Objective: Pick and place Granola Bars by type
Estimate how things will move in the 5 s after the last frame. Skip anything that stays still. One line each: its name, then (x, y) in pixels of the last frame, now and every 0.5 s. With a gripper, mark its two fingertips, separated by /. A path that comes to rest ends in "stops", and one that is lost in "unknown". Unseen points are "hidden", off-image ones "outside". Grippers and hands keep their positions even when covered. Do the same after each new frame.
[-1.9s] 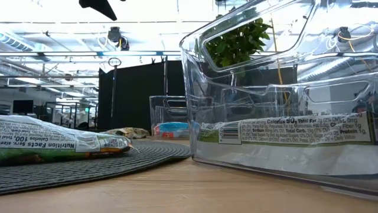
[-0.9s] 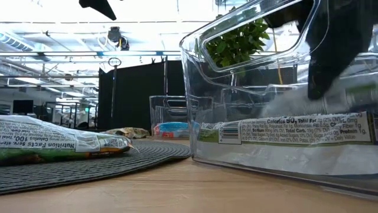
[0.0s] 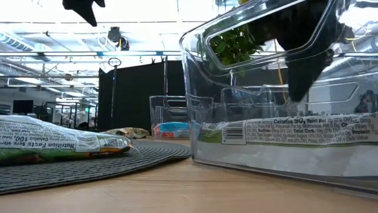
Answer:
granola bar in silvery blue wrapper: (113, 133) (113, 133) (113, 133) (113, 133) (113, 133) (113, 133) (113, 133) (115, 132) (118, 121) (123, 70) (126, 40)
robot's left gripper: (97, 27)/(105, 8) (74, 32)/(95, 18) (106, 61)/(118, 62) (112, 93)/(121, 99) (97, 124)/(105, 130) (108, 128)/(117, 131) (108, 136)/(119, 137) (109, 138)/(116, 138) (111, 136)/(111, 136) (126, 82)/(126, 82) (135, 18)/(135, 17)
robot's right gripper: (291, 99)/(294, 102) (273, 35)/(273, 48) (247, 4)/(244, 18) outside/(233, 12) outside/(231, 9) outside/(231, 9) outside/(228, 10) outside outside outside outside

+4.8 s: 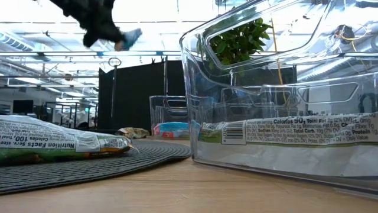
granola bar in silvery blue wrapper: (126, 40) hidden hidden hidden hidden hidden hidden hidden (233, 34) (239, 74) (243, 102)
robot's left gripper: (128, 44)/(128, 44) outside outside outside outside outside outside outside outside outside outside
robot's right gripper: outside outside outside outside outside outside outside outside (223, 25)/(223, 25) (234, 73)/(234, 73) (241, 97)/(241, 97)

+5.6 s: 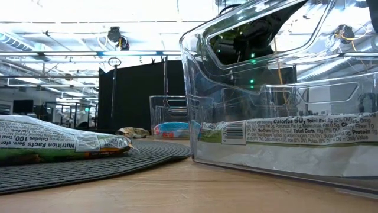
robot's left gripper: outside outside (119, 22)/(136, 10) (121, 42)/(138, 38) (111, 74)/(125, 74) (112, 103)/(133, 99) (117, 120)/(138, 111) (121, 135)/(144, 125) (122, 140)/(143, 132) (125, 139)/(130, 138) (128, 138)/(128, 138)
robot's right gripper: (236, 119)/(236, 119) (238, 120)/(236, 117) (232, 78)/(230, 73) (218, 24)/(221, 27) outside outside outside outside outside outside outside

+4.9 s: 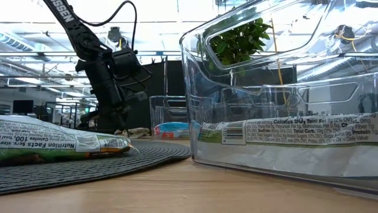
tan opened granola bar: (132, 133) (133, 107) (143, 49) hidden hidden hidden hidden hidden hidden hidden hidden
robot's left gripper: (128, 139)/(128, 139) (134, 112)/(134, 112) (143, 57)/(143, 57) outside outside outside outside outside outside stops

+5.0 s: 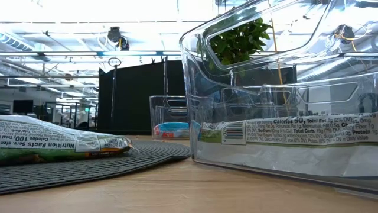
robot's left gripper: outside outside outside outside outside outside (125, 14)/outside (125, 30)/outside (123, 57)/(134, 31) (108, 69)/(112, 39) (104, 60)/(108, 22)
robot's right gripper: outside outside outside outside outside (227, 31)/(227, 31) (237, 86)/(237, 86) (247, 117)/(247, 117) (240, 118)/(237, 115) (240, 111)/(235, 107) (240, 72)/(237, 72)

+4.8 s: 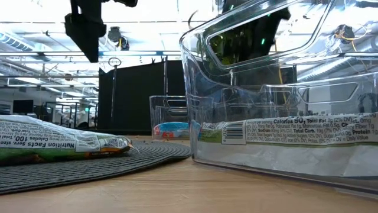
green wrapped granola bar: (61, 141) (61, 141) (61, 141) (61, 141) (61, 141) (57, 141) (54, 141) (56, 114) (109, 29) hidden hidden
clear plastic bin: (285, 98) (285, 98) (285, 98) (285, 98) (285, 98) (286, 98) (291, 98) stops
white and green granola bar: (292, 143) (292, 143) (292, 143) (292, 143) (292, 143) (293, 144) (299, 144) stops
gray woven round placemat: (80, 161) (80, 161) (80, 161) (80, 161) (80, 161) (81, 162) (84, 164) stops
robot's left gripper: (97, 63)/(98, 26) (112, 60)/(121, 27) (116, 69)/(122, 29) (97, 124)/(111, 108) (88, 153)/(106, 156) (94, 155)/(106, 159) (102, 155)/(108, 156) (103, 136)/(104, 135) (143, 41)/(145, 38) outside outside
robot's right gripper: (241, 95)/(237, 92) (232, 26)/(231, 34) outside outside outside outside outside outside outside outside outside

